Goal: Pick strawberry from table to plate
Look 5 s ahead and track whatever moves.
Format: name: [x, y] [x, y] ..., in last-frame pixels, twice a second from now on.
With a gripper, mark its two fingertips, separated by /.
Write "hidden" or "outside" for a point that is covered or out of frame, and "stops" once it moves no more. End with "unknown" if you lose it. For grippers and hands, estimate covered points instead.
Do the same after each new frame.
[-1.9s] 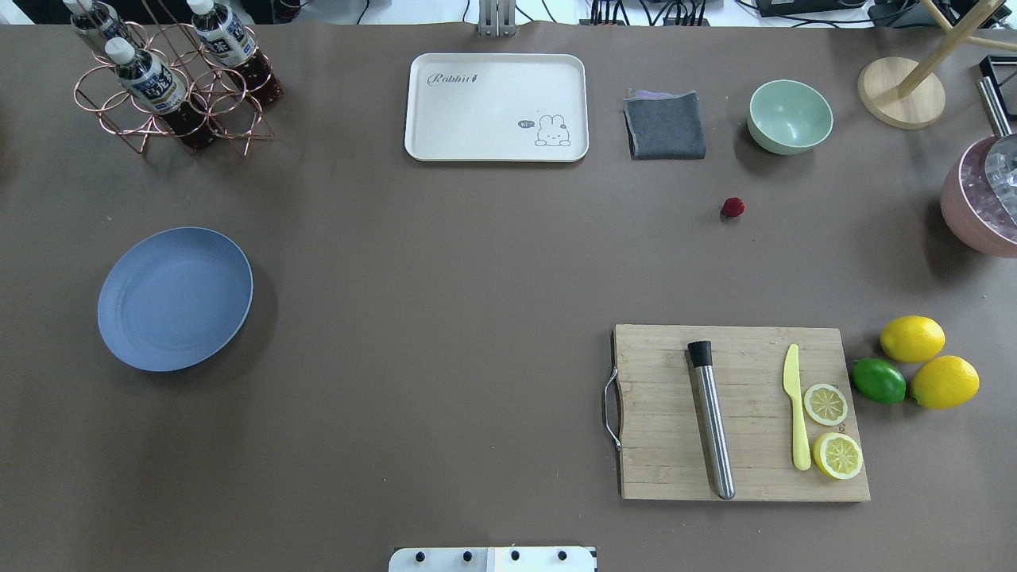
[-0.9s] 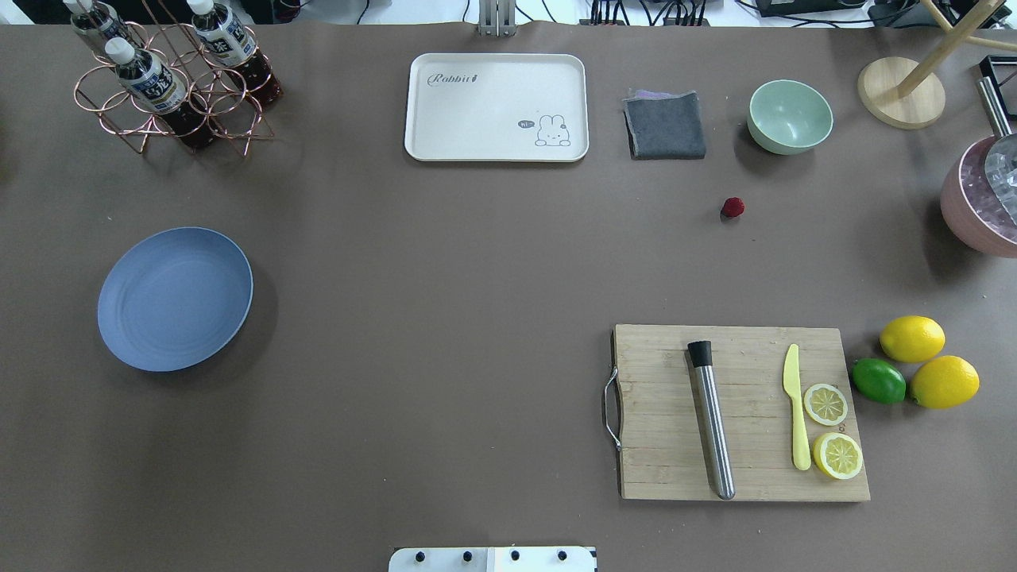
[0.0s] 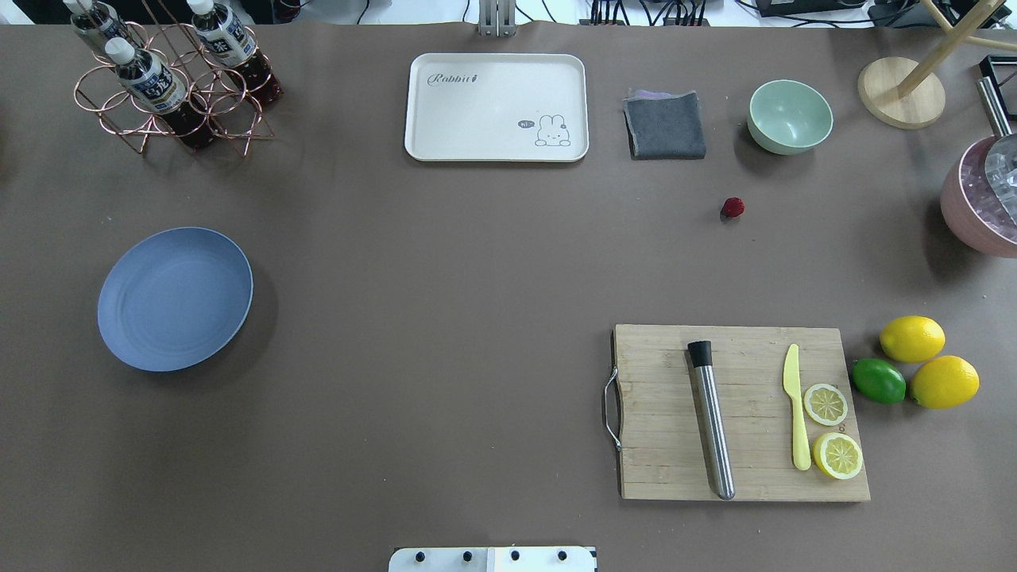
blue plate: [175, 299] [175, 299] [175, 299] [175, 299] [175, 299] [175, 299] [175, 299] [177, 300] [195, 290] [219, 275] [243, 261]
robot's left gripper: outside outside outside outside outside/[16, 194] [73, 243]/[120, 247] [101, 264]/[145, 269] [110, 272]/[140, 275] [116, 279]/[126, 281] [125, 277]/[127, 277] [167, 258]/[168, 258]
robot's right gripper: outside outside outside outside [949, 183]/[1014, 169] [889, 176]/[953, 163] [863, 177]/[924, 168] stops

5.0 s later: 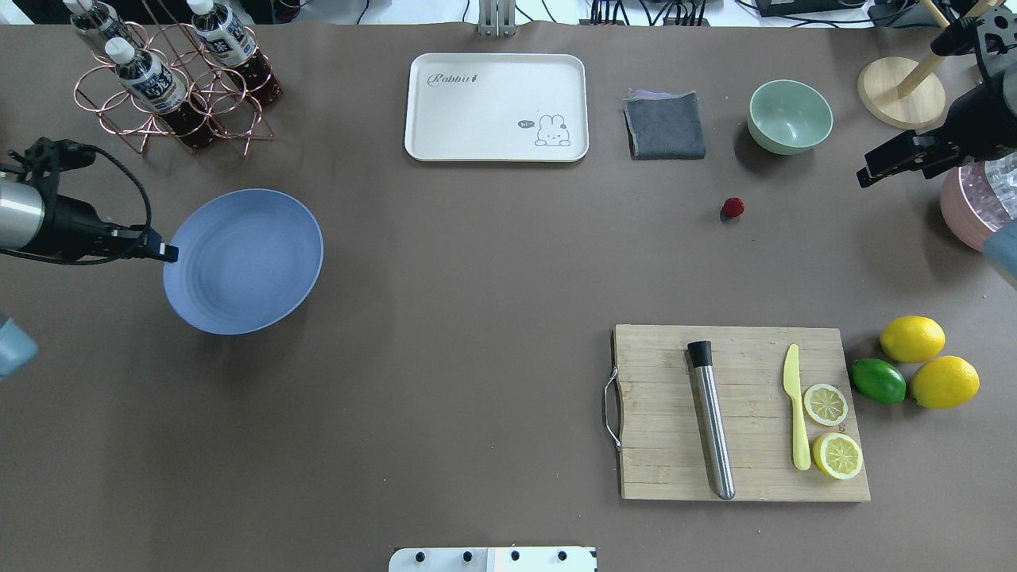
blue plate: [243, 261] [342, 243] [451, 256] [483, 269] stops
robot's left gripper: [168, 258]/[169, 258] [264, 238]/[266, 237] [379, 253]/[381, 253] [415, 268]/[418, 267] [397, 259]/[420, 257] [251, 216]/[309, 219] outside/[37, 164] outside outside stops
robot's right gripper: [862, 180]/[922, 172] [861, 181]/[921, 172] [861, 180]/[921, 172] [861, 181]/[921, 173] [859, 186]/[919, 178] [834, 199]/[894, 191] [803, 202]/[863, 199] [764, 194]/[822, 192] [726, 195]/[780, 192] [714, 209]/[762, 206] [714, 212]/[754, 209]

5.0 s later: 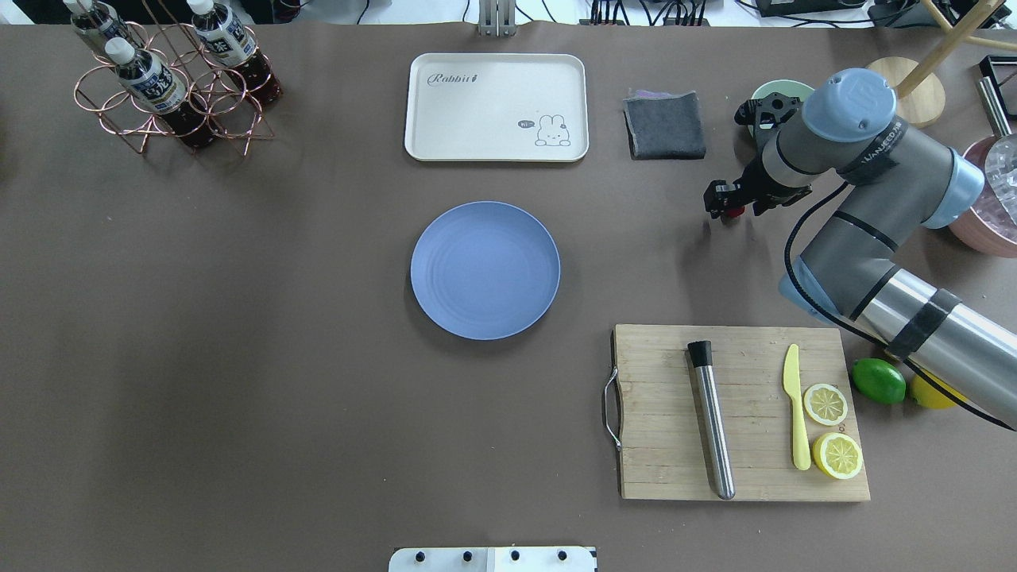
red strawberry: [733, 208] [733, 208] [731, 207] [721, 193] [668, 180] [572, 188] hidden hidden hidden [489, 267] [489, 267]
robot's right gripper: [714, 212]/[754, 209] [714, 210]/[752, 207] [718, 210]/[748, 207] [710, 196]/[730, 195] [662, 176]/[682, 179] [546, 190]/[567, 196] [480, 235]/[500, 242] [480, 262]/[499, 268] [482, 266]/[503, 272] [479, 237]/[529, 249] [563, 162]/[623, 173]

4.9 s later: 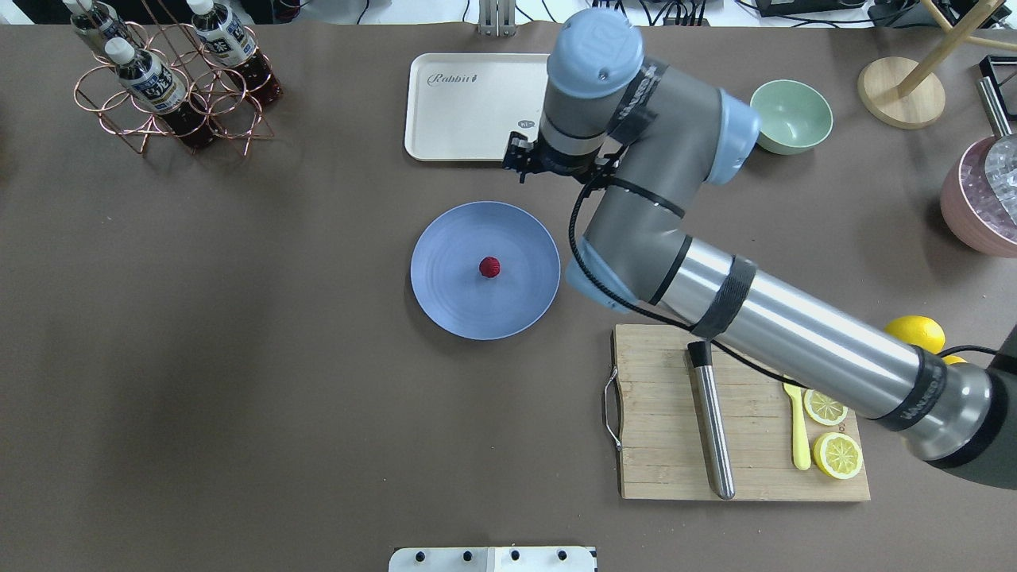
robot's right gripper: [527, 180]/[585, 192] [697, 138]/[762, 139] [894, 158]/[960, 143] outside outside outside outside stops

